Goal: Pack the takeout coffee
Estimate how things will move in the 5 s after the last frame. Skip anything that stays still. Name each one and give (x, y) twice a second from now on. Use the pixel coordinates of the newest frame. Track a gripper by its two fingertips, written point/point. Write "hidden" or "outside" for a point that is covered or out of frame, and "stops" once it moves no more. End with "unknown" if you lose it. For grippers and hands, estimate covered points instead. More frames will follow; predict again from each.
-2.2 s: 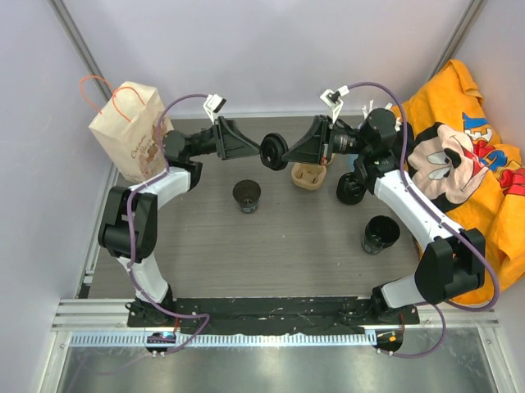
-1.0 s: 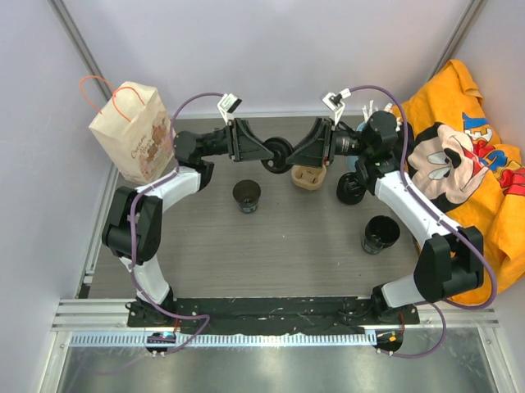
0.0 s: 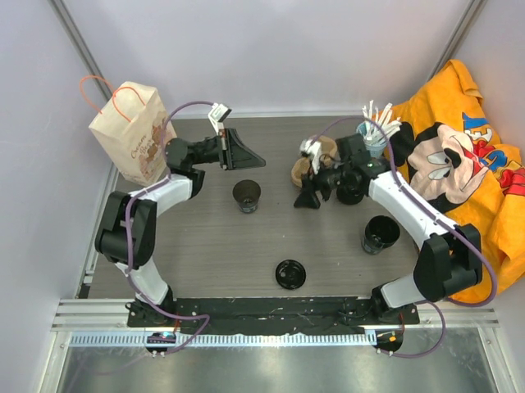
black plastic lid: (290, 274) (290, 274) (290, 274) (290, 274) (290, 271) (281, 234) (270, 204) (264, 201) stops
robot's left gripper: (264, 161)/(264, 161) (244, 142)/(250, 147) (206, 149)/(221, 149) (196, 147)/(211, 146) (195, 148)/(211, 148) (204, 149)/(217, 158) (239, 150)/(240, 184) (246, 184)/(234, 219) (258, 195)/(243, 227) (264, 194)/(250, 225) (267, 201)/(261, 216)
robot's right gripper: (295, 204)/(300, 191) (299, 258)/(297, 239) (299, 287)/(292, 268) (301, 294)/(296, 282) (295, 284)/(295, 284) (279, 247)/(279, 247) (272, 217)/(272, 216) (268, 211)/(267, 210) stops

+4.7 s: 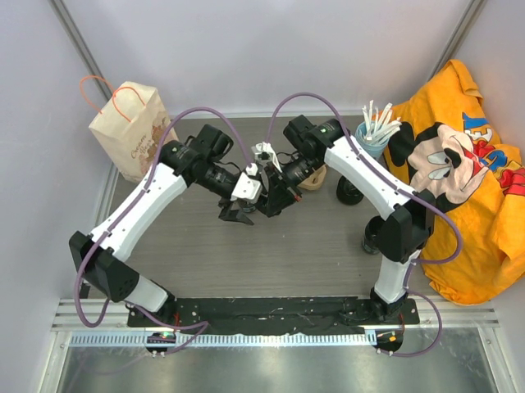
black plastic lid: (263, 202) (264, 203) (265, 206) (265, 207) (263, 180) (257, 149) stops
robot's left gripper: (266, 195)/(254, 224) (267, 202)/(261, 217) (267, 204)/(264, 213) (264, 214)/(262, 220) (266, 182)/(267, 184) (259, 139)/(259, 138) (255, 140)/(254, 139) stops
robot's right gripper: (267, 214)/(267, 213) (266, 211)/(266, 211) (269, 209)/(269, 209) (277, 196)/(274, 187) (299, 200)/(300, 176) (276, 199)/(280, 175) (267, 171)/(272, 150) (261, 174)/(265, 154) (260, 179)/(261, 159) (258, 171)/(258, 151) (264, 168)/(265, 149)

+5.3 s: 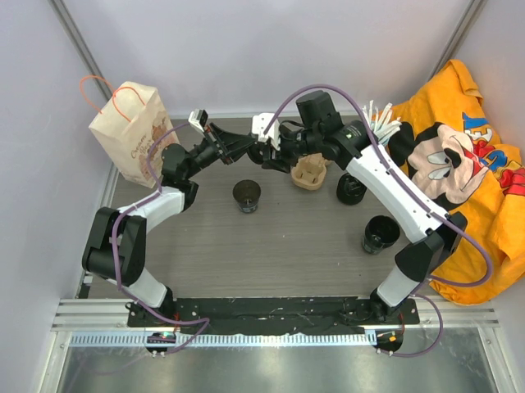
black plastic lid: (258, 147) (258, 147) (258, 148) (258, 148) (256, 145) (257, 151) (253, 162) (251, 173) (248, 185) (247, 189) (247, 191)
robot's left gripper: (256, 139)/(255, 137) (256, 139)/(256, 137) (256, 139)/(256, 137) (257, 142)/(252, 131) (236, 137)/(234, 128) (208, 137)/(226, 150) (198, 184)/(216, 201) (195, 191)/(212, 212) (196, 196)/(212, 216) (197, 197)/(212, 218) (193, 199)/(208, 220)
robot's right gripper: (263, 166)/(264, 149) (260, 165)/(261, 152) (260, 159)/(260, 156) (260, 158)/(260, 157) (261, 154)/(261, 153) (260, 154)/(260, 154) (252, 180)/(252, 179) (251, 197)/(251, 196) (248, 196)/(248, 196) (246, 197)/(246, 196) (245, 200)/(245, 199)

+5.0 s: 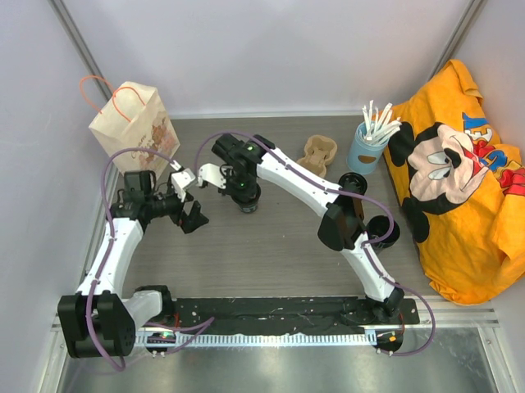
robot's left gripper: (193, 199)/(208, 220) (185, 201)/(200, 220) (181, 199)/(195, 220) (181, 199)/(195, 220) (180, 199)/(194, 219) (180, 198)/(193, 219) (180, 199)/(194, 219) (180, 200)/(193, 220) (180, 200)/(193, 220) (180, 201)/(193, 220) (201, 190)/(213, 204)
robot's right gripper: (245, 200)/(245, 199) (244, 198)/(244, 198) (244, 196)/(244, 196) (245, 198)/(245, 197) (245, 196)/(245, 196) (246, 195)/(246, 194) (246, 197)/(246, 196) (246, 201)/(246, 199) (246, 204)/(246, 196) (245, 197)/(246, 177) (272, 171)/(283, 159)

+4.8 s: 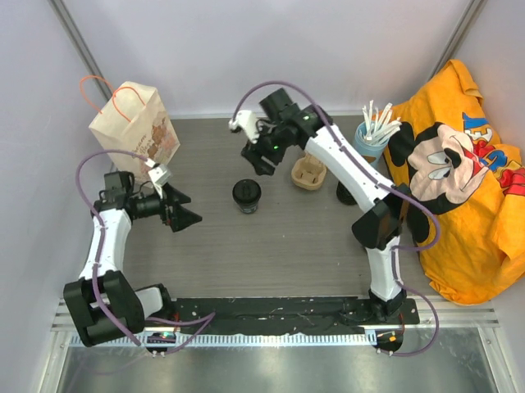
robot's left gripper: (191, 200)/(202, 217) (213, 184)/(226, 190) (229, 177)/(243, 180) (233, 182)/(247, 184) (233, 184)/(247, 186) (234, 184)/(248, 186) (230, 179)/(242, 180) (229, 184)/(242, 185) (228, 185)/(242, 185) (231, 185)/(243, 186) (232, 188)/(244, 189)
robot's right gripper: (258, 173)/(265, 155) (266, 178)/(276, 169) (258, 179)/(269, 174) (255, 188)/(265, 185) (250, 192)/(260, 189) stops

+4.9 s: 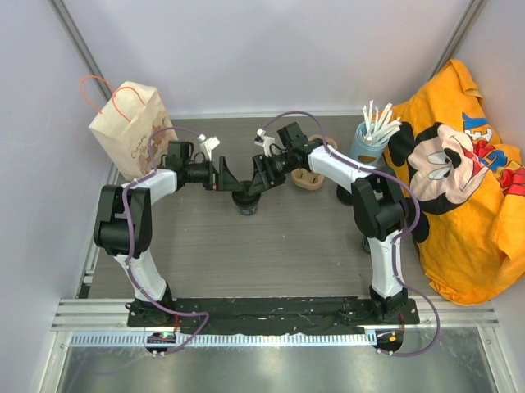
robot's left gripper: (232, 187)/(243, 187) (234, 192)/(246, 193) (237, 194)/(247, 194) (240, 194)/(247, 194) stops
robot's right gripper: (250, 194)/(259, 191) (250, 194)/(259, 191) (250, 194)/(259, 191) (255, 185)/(263, 184) (260, 182)/(265, 182) (258, 188)/(262, 189) (259, 189)/(260, 190) (259, 191)/(260, 191) (257, 190)/(261, 190) (256, 185)/(261, 185) (255, 181)/(259, 181)

